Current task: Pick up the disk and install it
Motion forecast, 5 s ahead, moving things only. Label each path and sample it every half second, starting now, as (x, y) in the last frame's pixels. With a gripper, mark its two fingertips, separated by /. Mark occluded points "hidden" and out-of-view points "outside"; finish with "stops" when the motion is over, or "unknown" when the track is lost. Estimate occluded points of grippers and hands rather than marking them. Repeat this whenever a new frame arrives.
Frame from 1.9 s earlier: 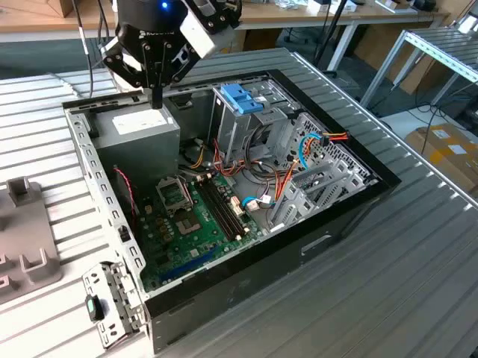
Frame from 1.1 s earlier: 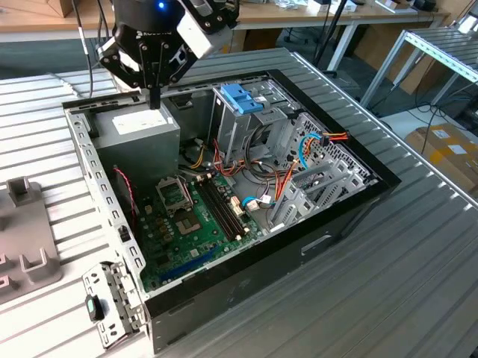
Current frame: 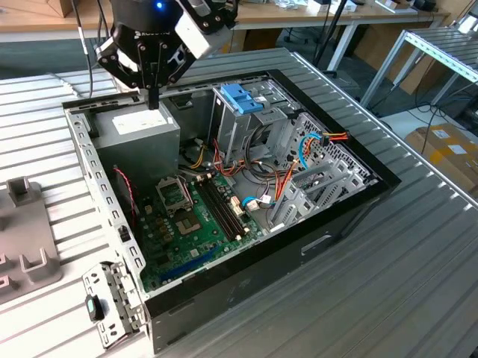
gripper: (156, 111)/(156, 111) (156, 111)/(155, 111) (154, 111)/(154, 111) (153, 112)/(152, 112) (151, 112)/(151, 112) (150, 112)/(150, 112) (149, 113)/(148, 113) (147, 113)/(147, 113) stops

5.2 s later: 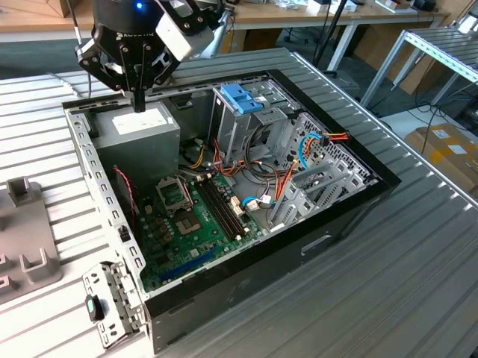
gripper: (143, 114)/(143, 114) (142, 114)/(142, 114) (141, 115)/(141, 115) (140, 115)/(139, 115) (137, 115)/(137, 116) (136, 116)/(136, 116) (135, 116)/(134, 116) (134, 116)/(133, 116) stops

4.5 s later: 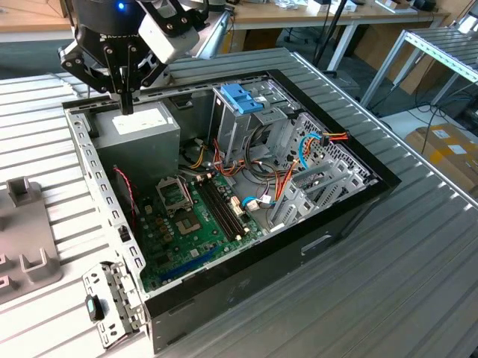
gripper: (132, 117)/(131, 117) (130, 117)/(130, 117) (129, 117)/(129, 117) (128, 118)/(128, 118) (127, 118)/(127, 118) (127, 118)/(126, 118) (126, 118)/(125, 118) (124, 119)/(124, 119) stops

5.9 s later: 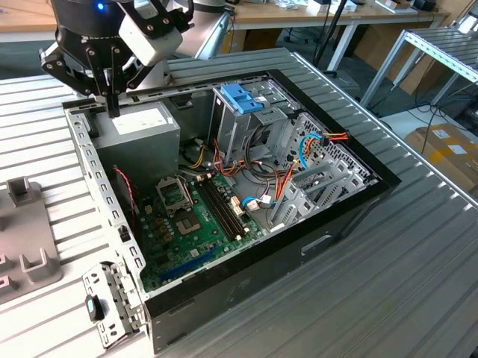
gripper: (119, 120)/(118, 120) (117, 120)/(117, 120) (116, 121)/(115, 121) (114, 121)/(114, 121) (113, 121)/(112, 121) (112, 122)/(111, 122) (110, 122)/(110, 122) (109, 122)/(109, 122) (108, 122)/(108, 122) stops

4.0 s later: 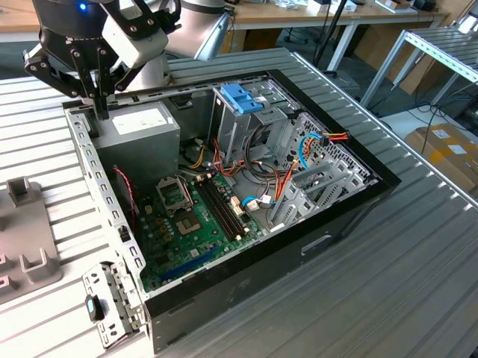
gripper: (108, 122)/(108, 122) (107, 123)/(107, 123) (106, 123)/(105, 123) (104, 123)/(103, 124) (103, 124)/(102, 124) (101, 124)/(101, 124) (100, 124)/(100, 124) (99, 125)/(98, 125) (98, 125)/(97, 125) stops

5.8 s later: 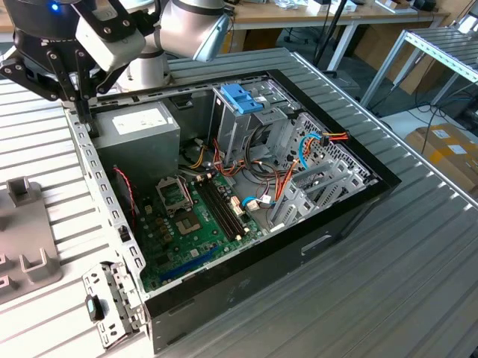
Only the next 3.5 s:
gripper: (92, 126)/(91, 126) (91, 127)/(90, 127) (89, 127)/(88, 127) (87, 127)/(87, 127) (86, 128)/(85, 128) (84, 128)/(84, 128) stops

